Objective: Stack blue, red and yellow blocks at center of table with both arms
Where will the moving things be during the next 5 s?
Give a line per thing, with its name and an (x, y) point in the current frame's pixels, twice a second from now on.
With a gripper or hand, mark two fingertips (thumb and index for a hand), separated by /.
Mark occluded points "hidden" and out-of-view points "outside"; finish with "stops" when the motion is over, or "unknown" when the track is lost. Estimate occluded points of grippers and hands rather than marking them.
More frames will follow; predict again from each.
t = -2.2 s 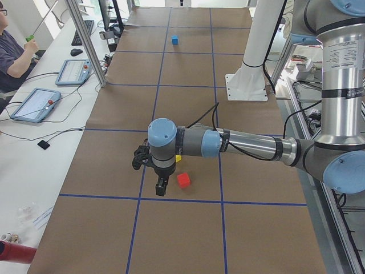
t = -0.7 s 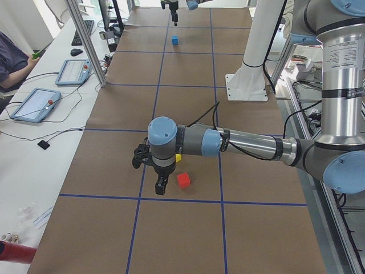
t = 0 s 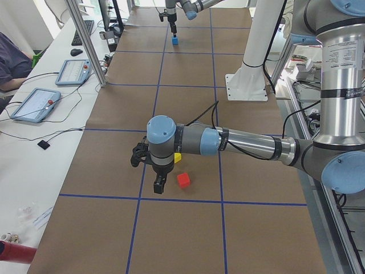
blue block: (175, 40) (175, 40) (175, 40) (174, 42) (174, 52) (174, 62) (174, 70) (174, 77) (175, 83) stops
robot's left gripper: (161, 191)/(167, 171) (161, 191)/(167, 171) (160, 190)/(167, 171) (160, 190)/(167, 170) (164, 178)/(172, 160) (165, 174)/(173, 156) (165, 175)/(172, 156) (164, 176)/(172, 158) (165, 178)/(172, 159) (171, 185)/(174, 165) (180, 187)/(178, 169)
robot's right gripper: (176, 38)/(174, 34) (176, 40)/(173, 35) (177, 43)/(174, 38) (174, 41)/(173, 38) (169, 43)/(169, 40) (174, 64)/(174, 60) (173, 79)/(173, 75) (174, 84)/(174, 79) (173, 84)/(174, 77) (163, 72)/(166, 65) (162, 53)/(164, 48)

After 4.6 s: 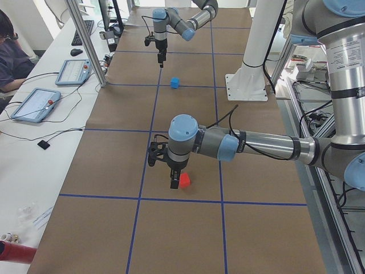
red block: (183, 180) (183, 180) (183, 180) (183, 180) (184, 179) (185, 179) (185, 173) (179, 142) (173, 111) (168, 84) (171, 76)
robot's left gripper: (173, 185)/(175, 166) (180, 187)/(178, 169) (181, 184)/(178, 168) (179, 185)/(177, 170) (181, 187)/(178, 171) (182, 187)/(180, 173) (187, 181)/(186, 172) (183, 165)/(184, 156) (166, 129)/(168, 121) (166, 87)/(168, 81) (172, 75)/(175, 70)
robot's right gripper: (162, 68)/(165, 62) (162, 52)/(164, 47) (162, 49)/(164, 44) (163, 49)/(164, 43) (163, 49)/(164, 43) (163, 49)/(165, 43) (163, 49)/(165, 43) (163, 48)/(165, 43) (162, 42)/(163, 36) (165, 27)/(164, 21) (172, 16)/(173, 11)

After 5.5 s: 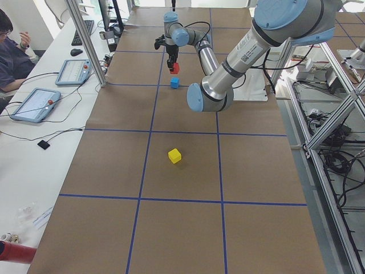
red block: (175, 68) (174, 71) (174, 73) (174, 75) (174, 76) stops
human hand: (22, 35)/(26, 32) (28, 42)/(32, 41) (30, 45)/(35, 45) (30, 46)/(35, 46) (30, 46)/(35, 47) (30, 46)/(35, 47) (31, 46)/(35, 47) (33, 47)/(39, 47) stops
robot's left gripper: (172, 72)/(175, 67) (172, 75)/(174, 70) (172, 77)/(174, 72) (171, 78)/(173, 73) (172, 79)/(174, 74) (172, 79)/(174, 74) (170, 80)/(173, 73) (168, 76)/(171, 68) (162, 79)/(168, 70) (163, 114)/(173, 106) (168, 142)/(179, 134)

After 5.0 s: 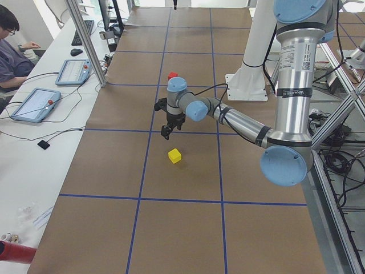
yellow block: (175, 156) (175, 156) (175, 156) (175, 156) (175, 156) (174, 157) (175, 156) (177, 128) (179, 97) (179, 81) (177, 72)
human hand: (34, 47)/(40, 46) (32, 47)/(38, 47) (31, 47)/(35, 48) (30, 47)/(34, 48) (30, 46)/(34, 47) (29, 46)/(34, 46) (31, 45)/(34, 45) (34, 49)/(38, 49) (38, 52)/(43, 52) (39, 54)/(43, 55) (38, 56)/(42, 56)
robot's left gripper: (168, 142)/(179, 133) (168, 153)/(179, 143) (169, 157)/(179, 147) (167, 159)/(178, 149) (167, 160)/(177, 150) (169, 162)/(178, 153) (171, 159)/(177, 153) (177, 136)/(182, 130) (177, 97)/(181, 91) (179, 73)/(182, 68) (176, 69)/(179, 64)

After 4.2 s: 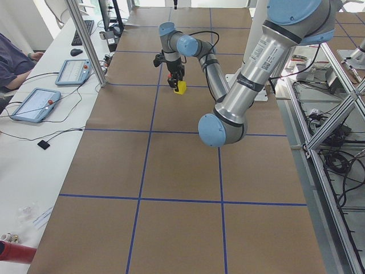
yellow block: (180, 87) (178, 78) (176, 69) (175, 66) (174, 68) (173, 70) stops
human hand: (39, 54)/(44, 54) (38, 55)/(43, 55) (38, 56)/(42, 56) (37, 57)/(41, 58) (36, 58)/(40, 59) stops
robot's left gripper: (178, 88)/(182, 82) (178, 71)/(181, 66) (176, 68)/(178, 63) (172, 71)/(175, 66) (171, 73)/(174, 68) (171, 74)/(174, 69) (171, 74)/(174, 69) (171, 74)/(175, 68) (170, 74)/(175, 66) (168, 66)/(173, 58) (165, 100)/(171, 90)

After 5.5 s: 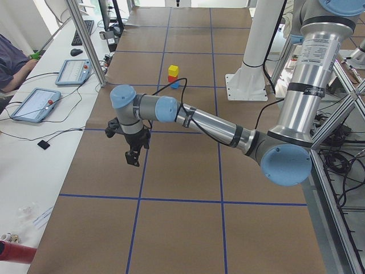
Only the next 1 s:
robot's left gripper: (138, 165)/(147, 149) (150, 207)/(158, 187) (156, 208)/(163, 187)

